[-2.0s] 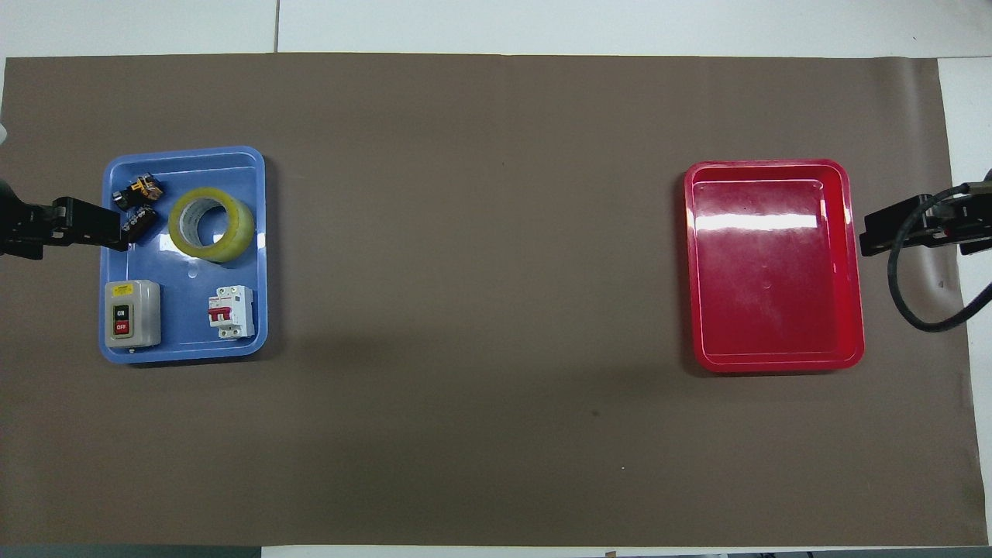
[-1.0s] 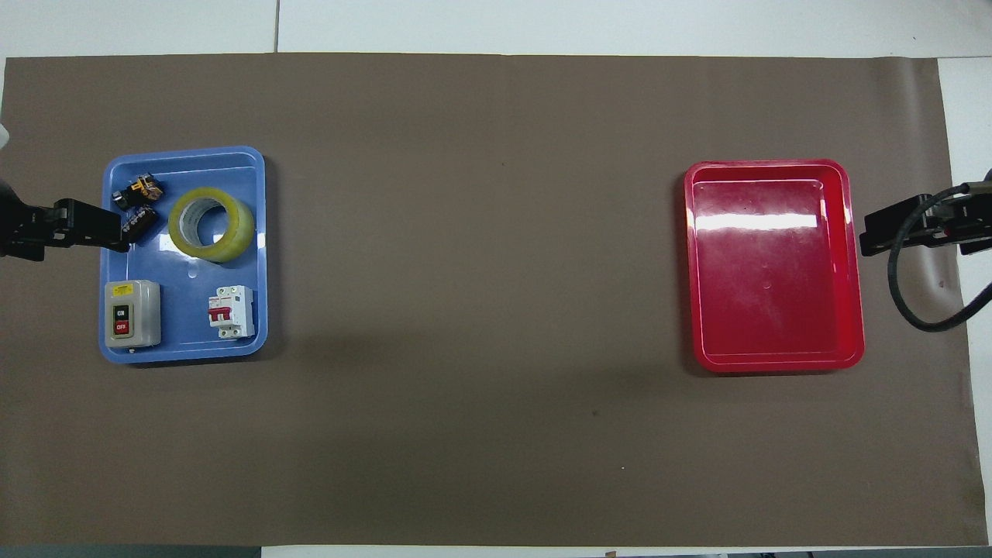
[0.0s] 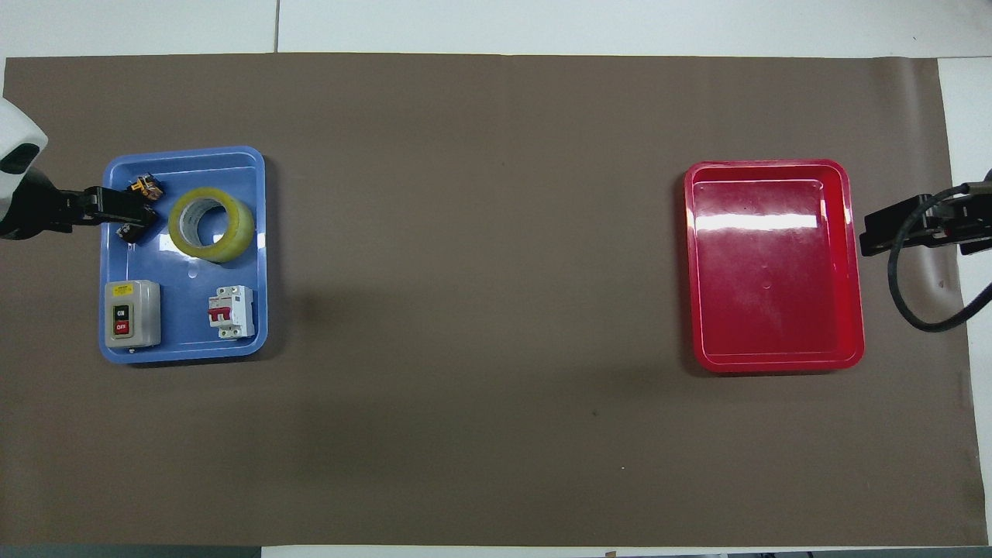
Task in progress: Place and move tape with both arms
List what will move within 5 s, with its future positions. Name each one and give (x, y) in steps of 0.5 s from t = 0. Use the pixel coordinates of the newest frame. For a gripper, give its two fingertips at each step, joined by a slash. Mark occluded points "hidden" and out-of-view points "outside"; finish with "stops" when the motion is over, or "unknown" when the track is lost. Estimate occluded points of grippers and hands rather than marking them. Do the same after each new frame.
yellow tape roll: (211, 225) (211, 225) (211, 225) (212, 224) (239, 227) (339, 237) (442, 279) (493, 303) stops
robot's left gripper: (141, 212)/(72, 219) (195, 200)/(138, 206) (205, 218)/(154, 224) (191, 223)/(179, 224) (166, 217)/(153, 217) (291, 227)/(278, 229) (428, 281)/(415, 284) (477, 307)/(465, 310) (471, 272)/(426, 285) (348, 250)/(281, 261) (175, 237)/(97, 242)
robot's right gripper: (964, 242)/(869, 244) (964, 242)/(869, 244) (964, 242)/(869, 244) (964, 242)/(869, 244) (964, 242)/(869, 244) (964, 242)/(869, 244) (964, 242)/(869, 244) (964, 242)/(869, 244) (964, 242)/(869, 244) (964, 242)/(869, 244) (922, 246)/(830, 253)

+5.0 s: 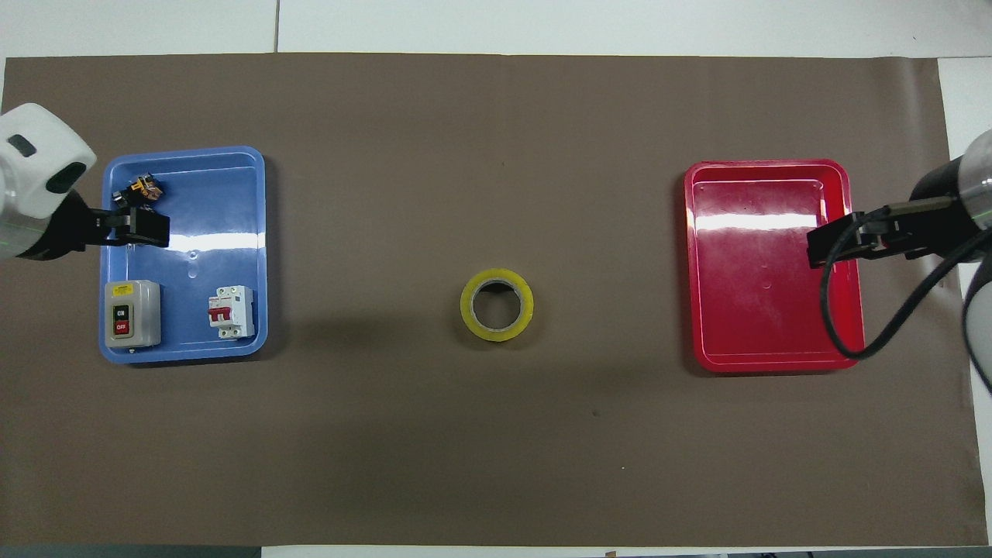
yellow tape roll: (496, 304) (496, 304) (496, 304) (496, 304) (496, 304) (497, 304) (506, 299) (543, 264) (689, 223) (757, 238) (765, 252)
robot's left gripper: (162, 235)/(83, 240) (100, 236)/(15, 243) (92, 243)/(9, 252) (100, 249)/(17, 257) (106, 250)/(23, 258) (113, 253)/(29, 259) stops
robot's right gripper: (910, 247)/(820, 255) (689, 284)/(618, 303) (593, 281)/(532, 294) (562, 285)/(507, 297) (551, 290)/(499, 303) (551, 295)/(506, 307) (539, 296)/(527, 299) (570, 255)/(557, 257) (717, 216)/(703, 218) (790, 228)/(778, 232) (794, 240)/(782, 245)

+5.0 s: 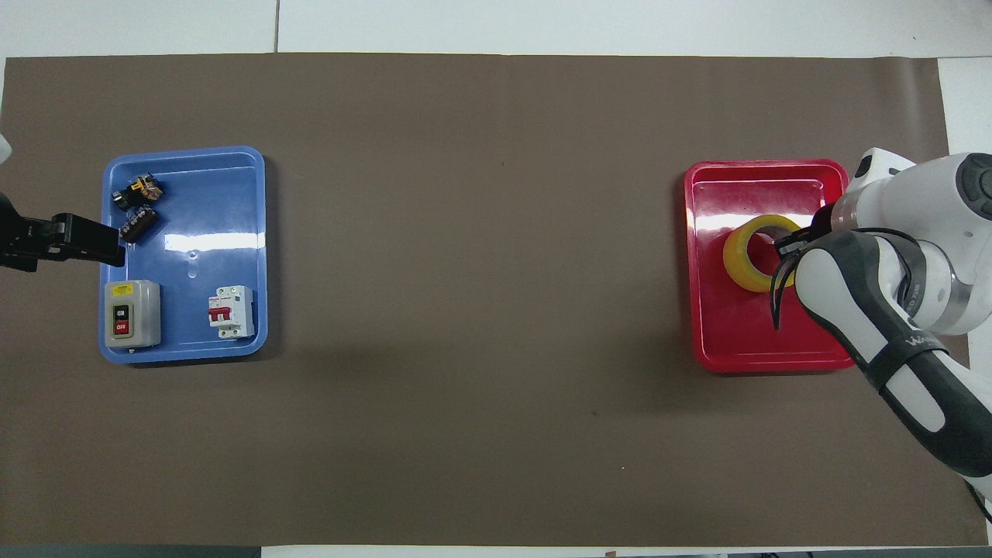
robot's right gripper: (793, 241)/(782, 246) (795, 246)/(783, 251) (800, 243)/(777, 253) (856, 212)/(794, 224) (882, 226)/(808, 224) outside/(900, 240) outside/(912, 256) outside/(904, 261) outside/(897, 263) (990, 240)/(892, 238) outside/(895, 248)

